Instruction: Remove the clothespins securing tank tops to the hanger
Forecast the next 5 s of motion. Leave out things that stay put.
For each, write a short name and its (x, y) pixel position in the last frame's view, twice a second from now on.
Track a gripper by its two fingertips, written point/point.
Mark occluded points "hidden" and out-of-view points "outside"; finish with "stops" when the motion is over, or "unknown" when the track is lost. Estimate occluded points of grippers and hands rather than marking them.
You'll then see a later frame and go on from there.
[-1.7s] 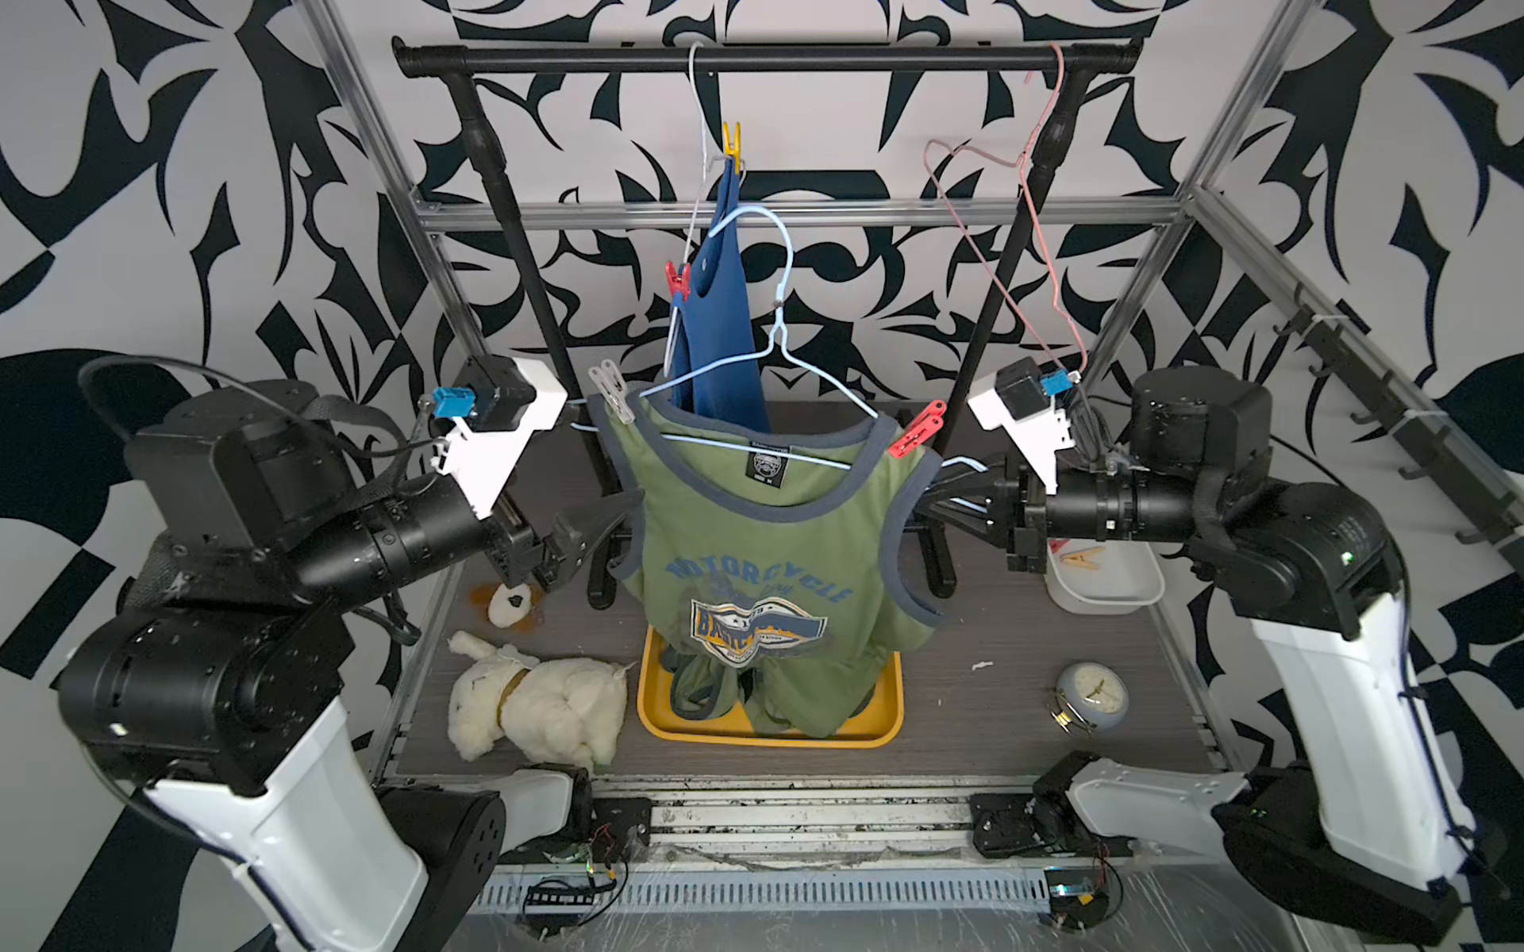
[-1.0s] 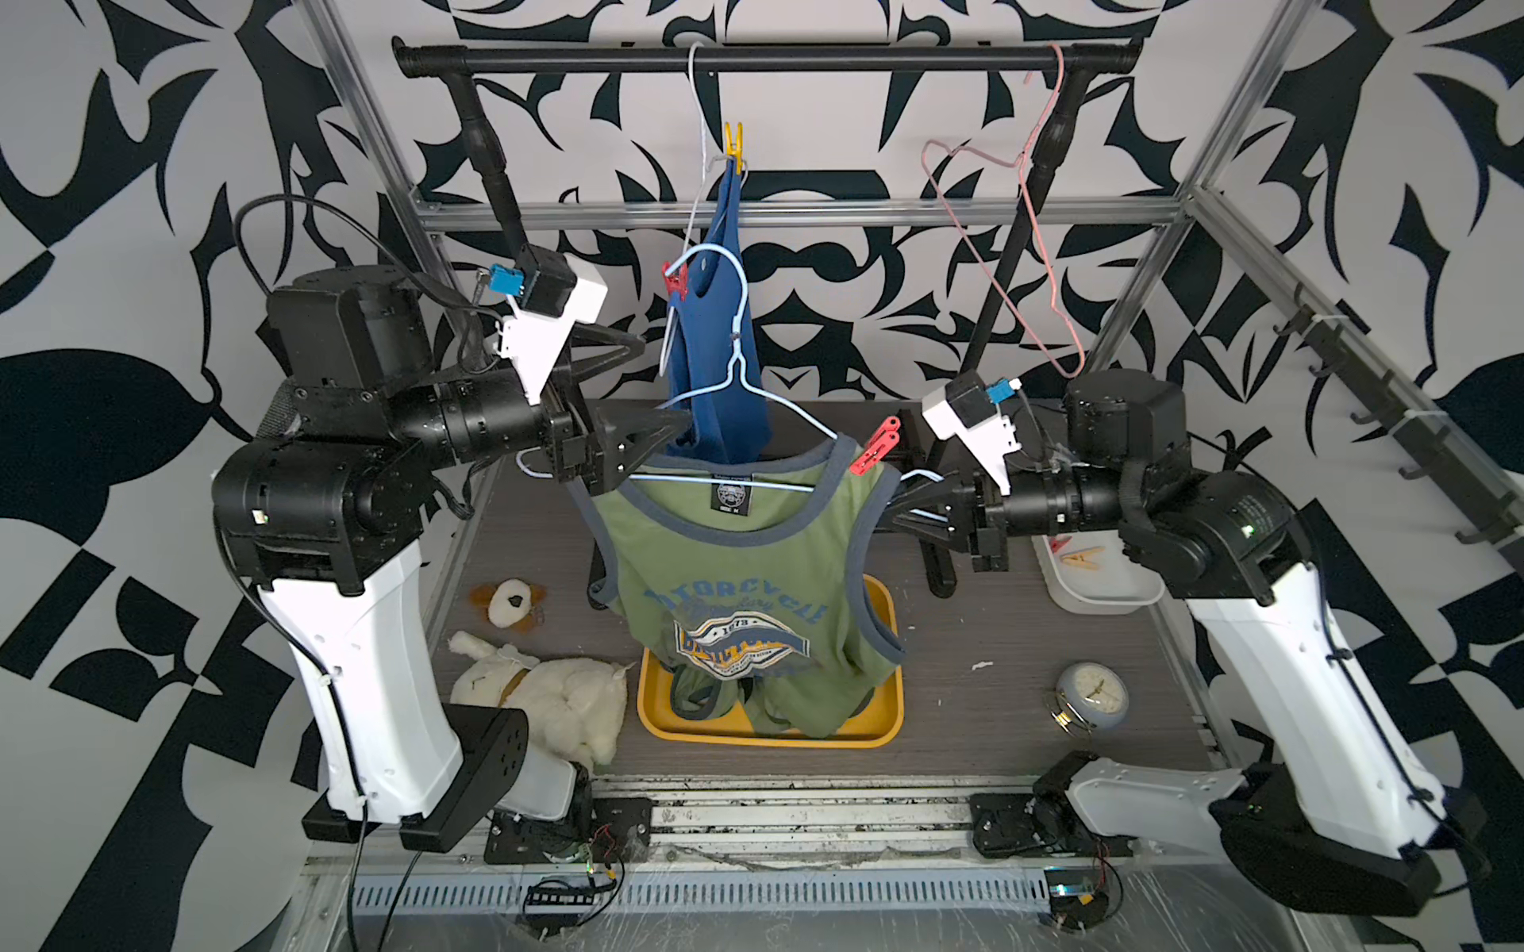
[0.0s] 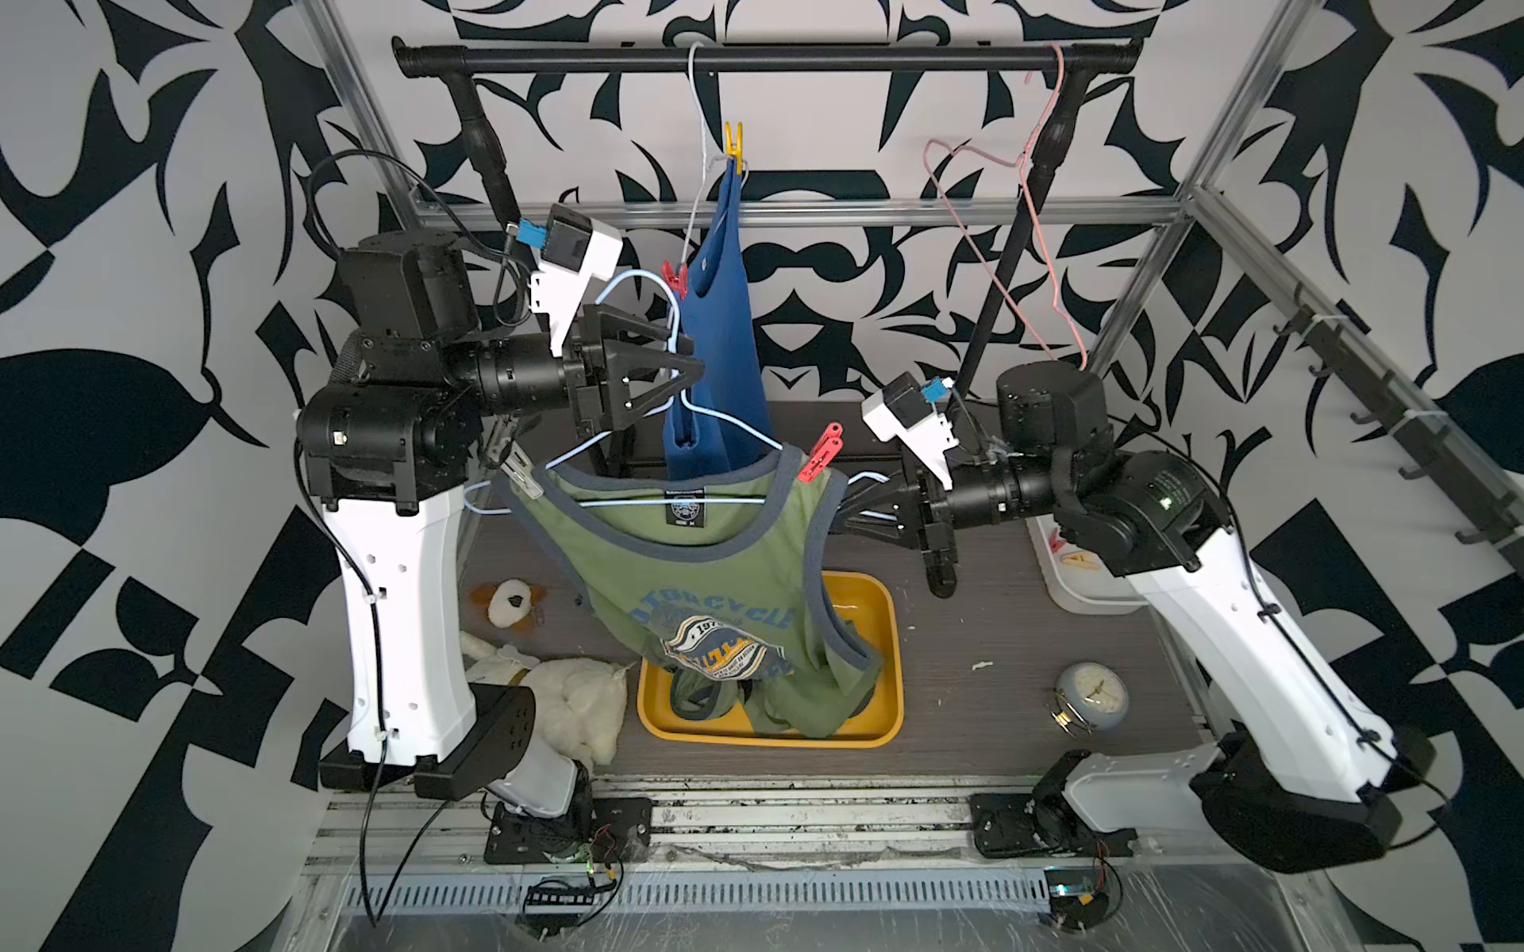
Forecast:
light blue wire hanger: (679, 436) (677, 454) (676, 466) (679, 466) (683, 461) (686, 457) (686, 457) (686, 456) (687, 458) (691, 466) (696, 477)
red clothespin: (822, 452) (814, 460) (810, 467) (812, 471) (815, 464) (817, 459) (817, 459) (814, 454) (879, 447) (1022, 440) hidden
gray clothespin: (522, 471) (517, 493) (514, 506) (515, 507) (520, 500) (524, 495) (524, 495) (527, 496) (531, 498) (536, 500) (546, 507)
left gripper: (700, 359)/(705, 371) (697, 383)/(700, 393) (695, 397)/(698, 406) (696, 397)/(698, 407) (699, 391)/(702, 400) (702, 386)/(705, 395) (702, 386)/(705, 395) (704, 386)/(706, 395) (707, 389)/(710, 398) (712, 395)/(714, 405) (720, 405)/(722, 415)
right gripper: (826, 512)/(826, 521) (823, 510)/(825, 523) (865, 474)/(864, 505) (838, 433)/(838, 464) (830, 432)/(831, 465) (821, 429)/(823, 465) (812, 428)/(811, 458) (812, 426)/(811, 447) (880, 424)/(880, 442) (1026, 426)/(1026, 445) (1050, 510)/(1055, 522)

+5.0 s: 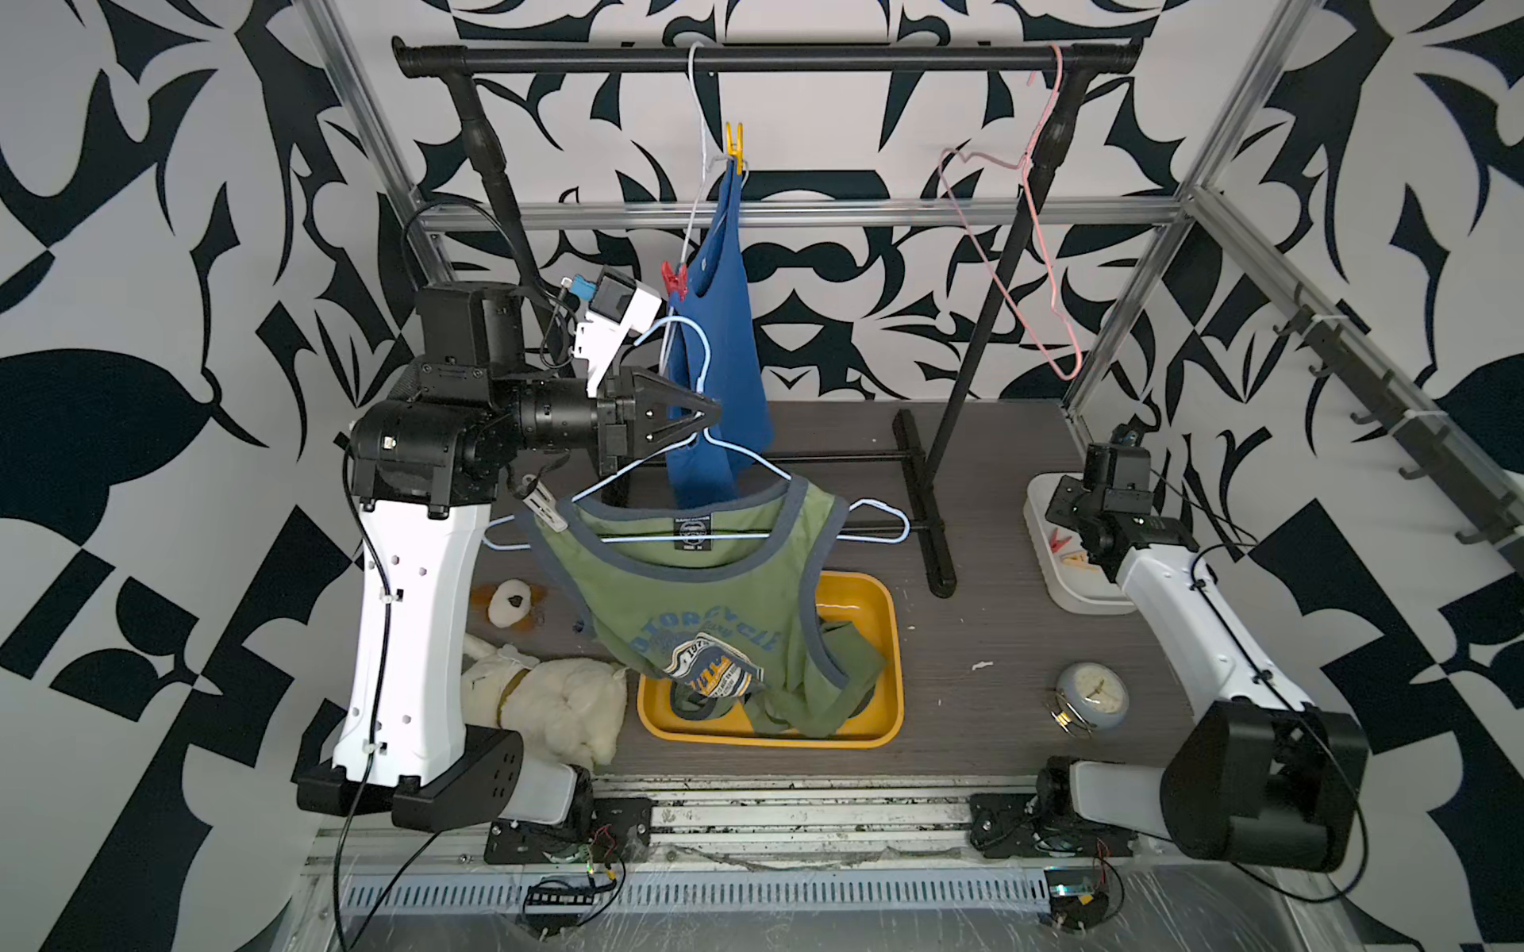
green tank top: (710, 602) (711, 608) (712, 612) (713, 612) (717, 617) (720, 621) (723, 621) (728, 620) (735, 615) (762, 608) (789, 600)
light blue wire hanger: (695, 476) (704, 486) (710, 493) (710, 493) (714, 503) (721, 510) (728, 512) (736, 509) (753, 501) (793, 492) (833, 484)
gray clothespin: (545, 507) (553, 510) (558, 512) (562, 512) (569, 516) (578, 515) (587, 512) (593, 506) (612, 491) (650, 480) (688, 470)
left gripper: (719, 405)/(721, 414) (730, 415)/(730, 425) (737, 421)/(737, 431) (740, 423)/(740, 432) (748, 434)/(748, 443) (760, 440)/(760, 450) (770, 440)/(770, 450) (769, 439)/(768, 454) (761, 436)/(757, 469) (731, 443)/(737, 486) (702, 449)/(718, 503)
right gripper: (1050, 509)/(1055, 521) (1050, 526)/(1056, 538) (1051, 532)/(1063, 549) (1034, 491)/(1051, 524) (942, 445)/(945, 478) (836, 444)/(833, 473) (771, 460)/(771, 488) (752, 468)/(754, 489) (745, 482)/(747, 491) (792, 472)/(793, 482) (840, 462)/(840, 472)

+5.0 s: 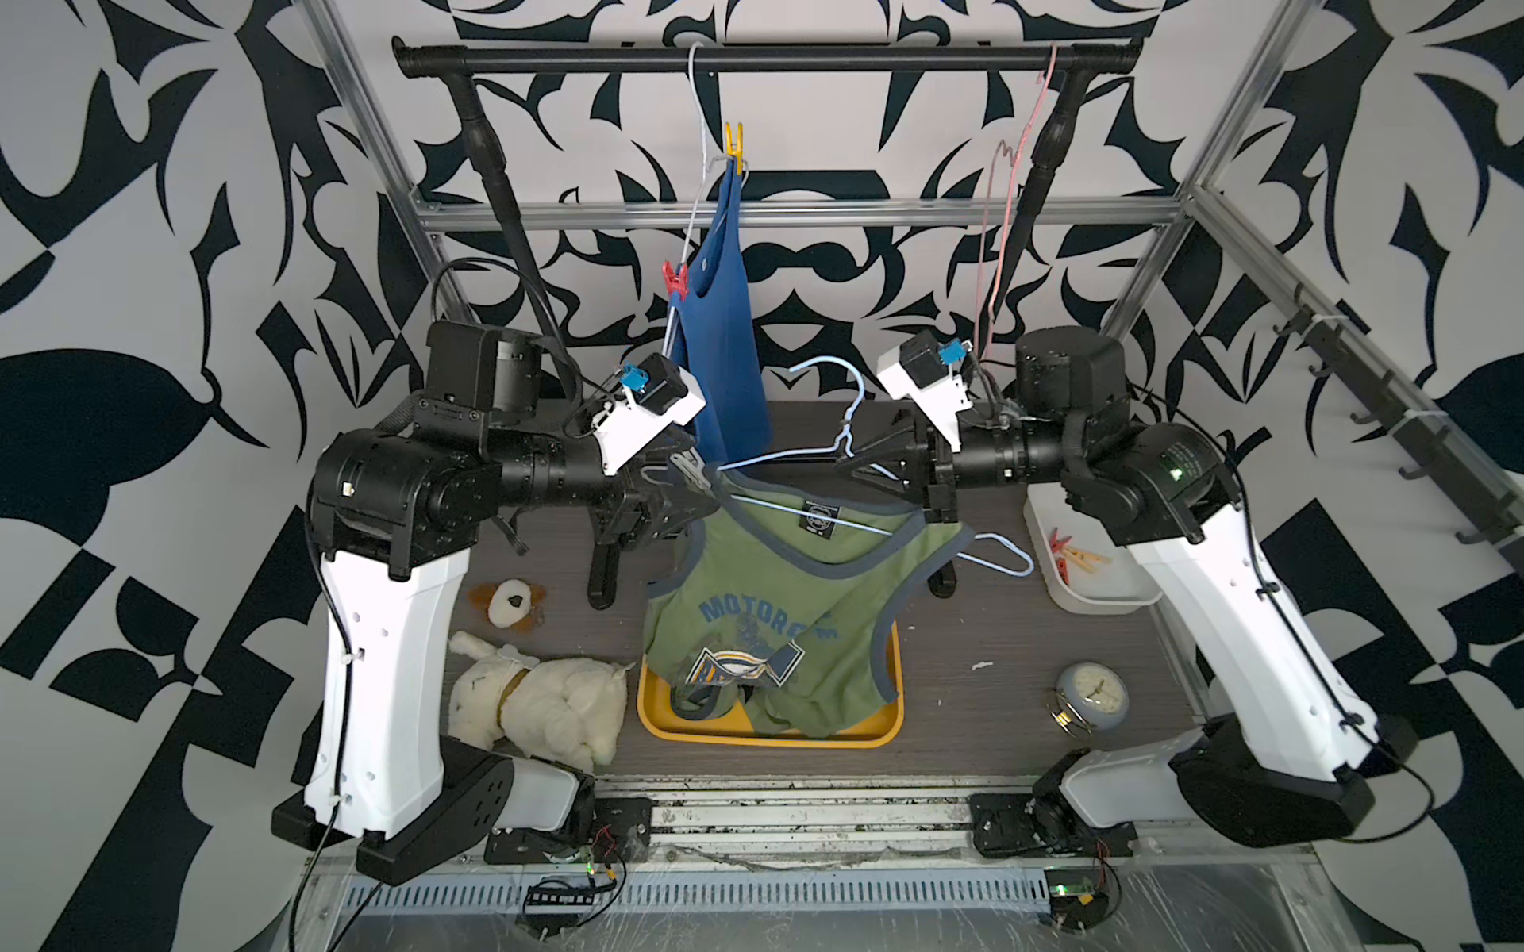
green tank top: (791, 600) (796, 612) (800, 621) (802, 620) (803, 619) (803, 619) (803, 616) (807, 614) (795, 626) (777, 644) (774, 657)
light blue wire hanger: (836, 483) (857, 496) (874, 506) (877, 502) (879, 500) (879, 500) (862, 490) (855, 490) (819, 521) (768, 565) (763, 606)
gray clothespin: (691, 469) (708, 486) (721, 500) (721, 498) (721, 499) (721, 502) (721, 502) (717, 497) (719, 486) (733, 478) (743, 484)
left gripper: (700, 450)/(717, 505) (705, 459)/(719, 518) (711, 467)/(722, 527) (716, 470)/(726, 522) (719, 475)/(727, 516) (719, 486)/(724, 508) (717, 488)/(721, 507) (710, 483)/(714, 500) (710, 471)/(712, 488) (722, 465)/(722, 480) (730, 470)/(730, 482)
right gripper: (843, 462)/(843, 471) (861, 479)/(861, 488) (877, 492)/(877, 501) (879, 488)/(879, 497) (881, 486)/(881, 495) (881, 486)/(881, 495) (862, 481)/(862, 490) (850, 476)/(850, 486) (822, 495)/(822, 505) (766, 531)/(770, 540) (751, 565)/(762, 576)

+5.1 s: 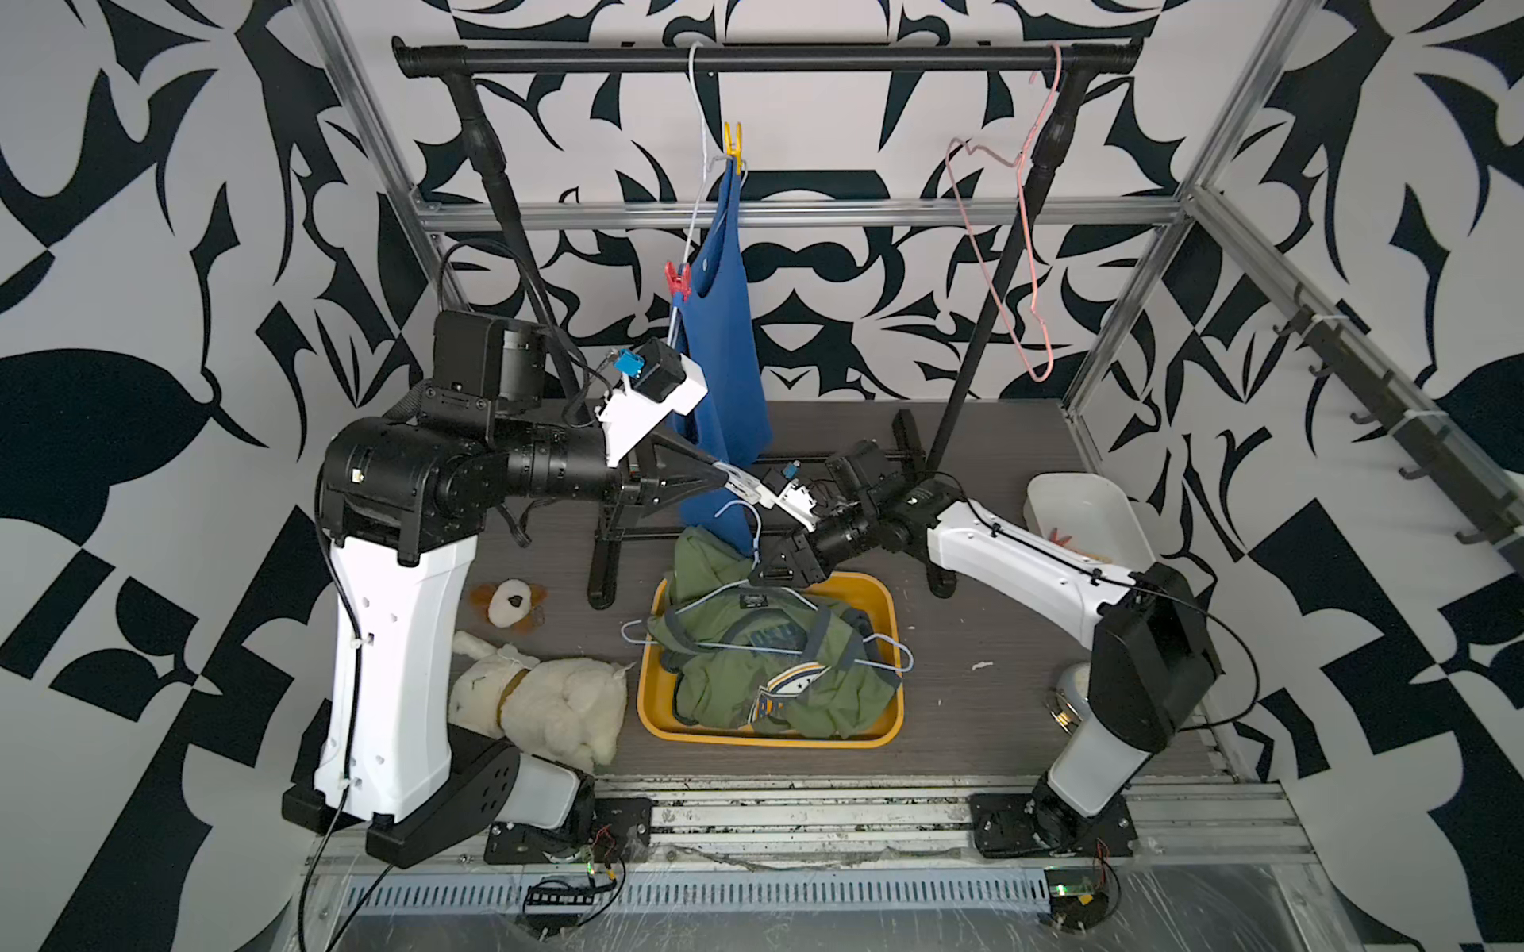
gray clothespin: (745, 486) (750, 483) (767, 478) (765, 472) (764, 467) (763, 461) (770, 457) (799, 459) (921, 444) hidden hidden
left gripper: (731, 471)/(731, 483) (741, 471)/(738, 483) (757, 466)/(755, 481) (759, 461)/(755, 475) (759, 454)/(753, 472) (758, 448)/(750, 473) (756, 439)/(749, 471) (749, 424)/(756, 461) (740, 419)/(755, 457) (734, 444)/(751, 484) (733, 453)/(747, 494)
right gripper: (750, 571)/(762, 583) (819, 486)/(819, 495) (843, 440)/(848, 483) (801, 446)/(805, 485) (775, 452)/(777, 484) (772, 459)/(772, 479) (776, 465)/(776, 477) (804, 470)/(804, 482) (916, 456)/(920, 468) (1033, 511)/(1039, 523) (1058, 523)/(1069, 540)

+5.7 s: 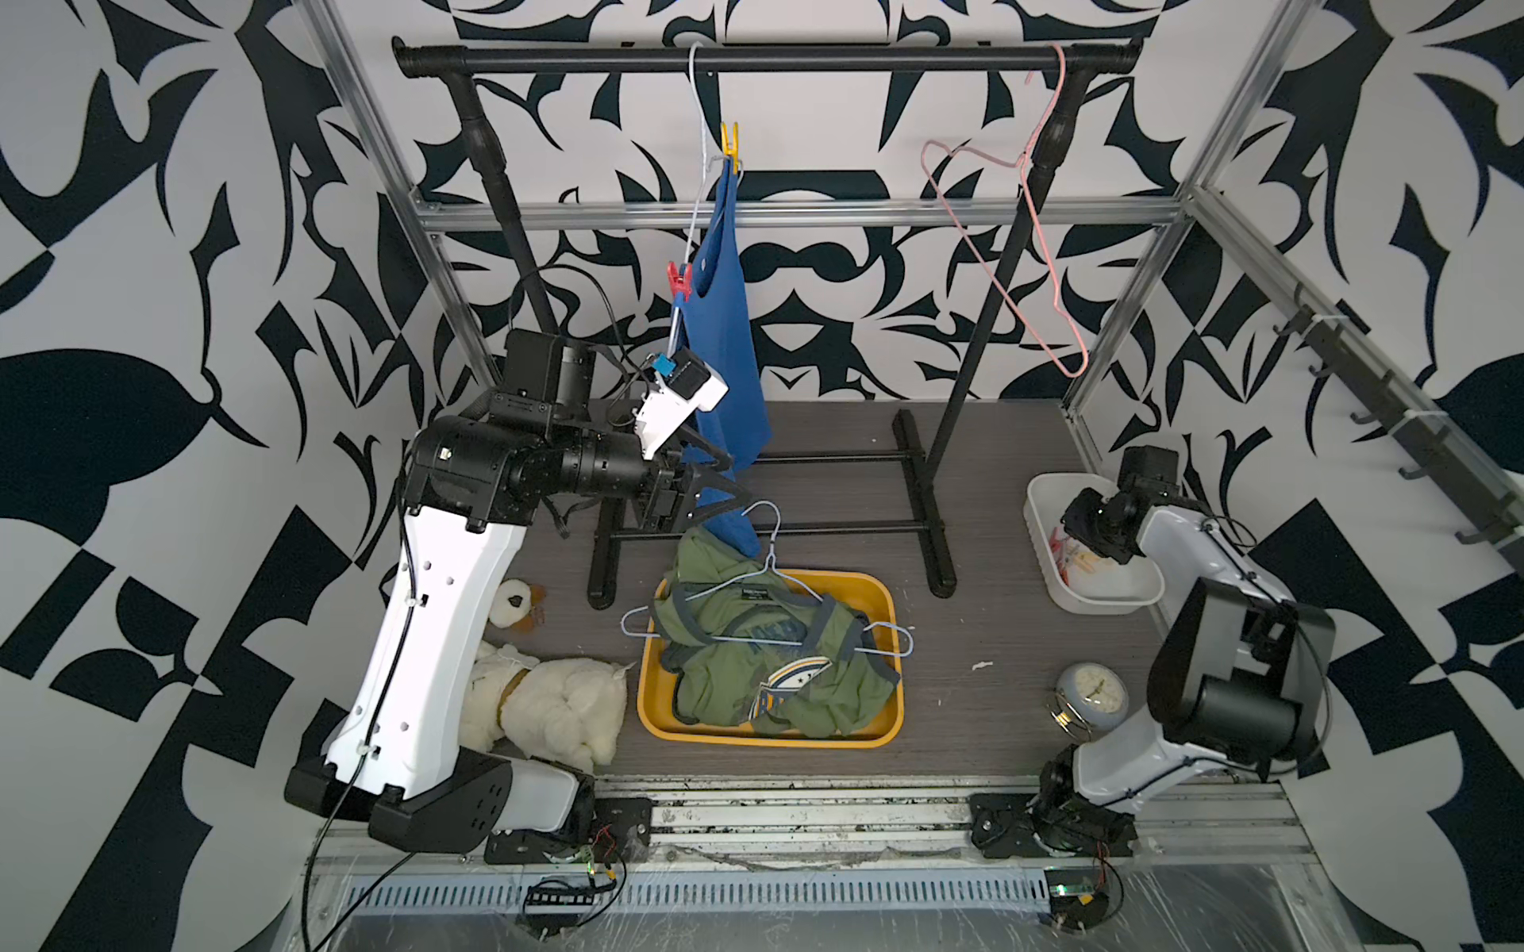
light blue wire hanger: (767, 605) (767, 605) (767, 605) (767, 605) (771, 601) (777, 594) (783, 588) (805, 578) stops
left gripper: (731, 459)/(741, 500) (713, 473)/(733, 516) (710, 479)/(729, 522) (710, 484)/(727, 527) (707, 486)/(725, 526) (704, 487)/(722, 523) (700, 488)/(719, 519) (686, 516)/(700, 543) (690, 522)/(701, 541) (691, 525)/(700, 539) (682, 518)/(690, 532)
right gripper: (1062, 516)/(1081, 545) (873, 512)/(881, 525) (812, 528)/(816, 538) (781, 549)/(786, 558) (772, 554)/(776, 563) (776, 550)/(780, 558) (781, 545)/(783, 552) (805, 528)/(807, 538) stops

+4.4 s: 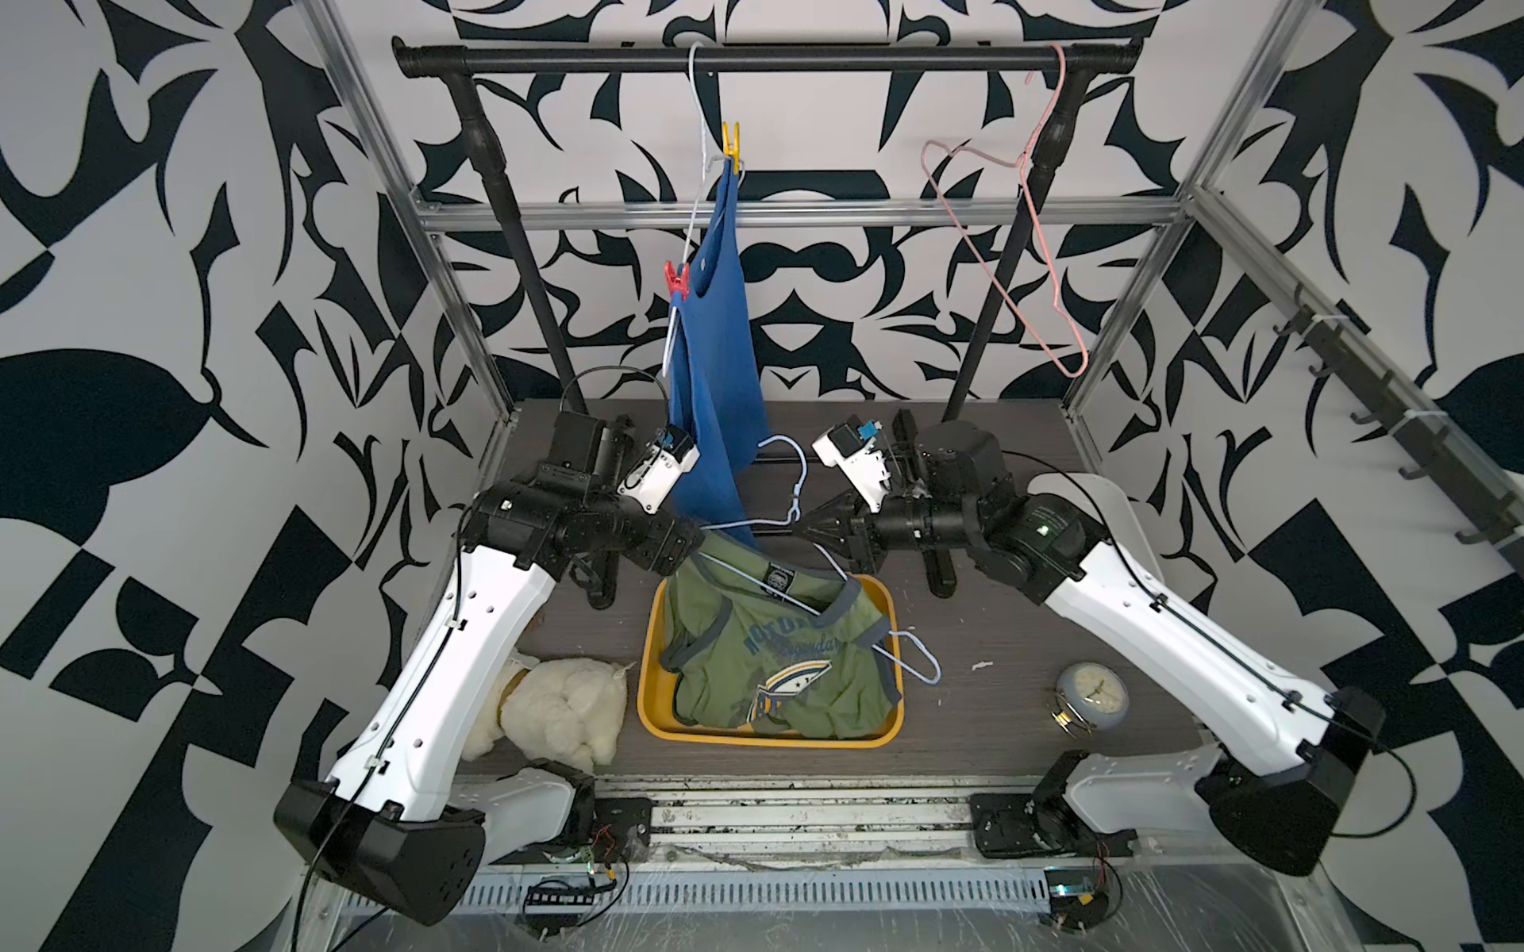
left gripper: (693, 526)/(702, 540) (683, 520)/(692, 533) (674, 513)/(682, 526) (664, 507)/(671, 519) (666, 506)/(673, 518) (668, 518)/(675, 530) stops
right gripper: (795, 524)/(798, 533) (801, 526)/(803, 535) (806, 528)/(809, 538) (812, 531)/(814, 540) (818, 531)/(821, 540) (803, 521)/(805, 530) (806, 517)/(809, 527) (823, 523)/(827, 534) (831, 530)/(836, 542) (825, 538)/(830, 552) (810, 543)/(817, 562)

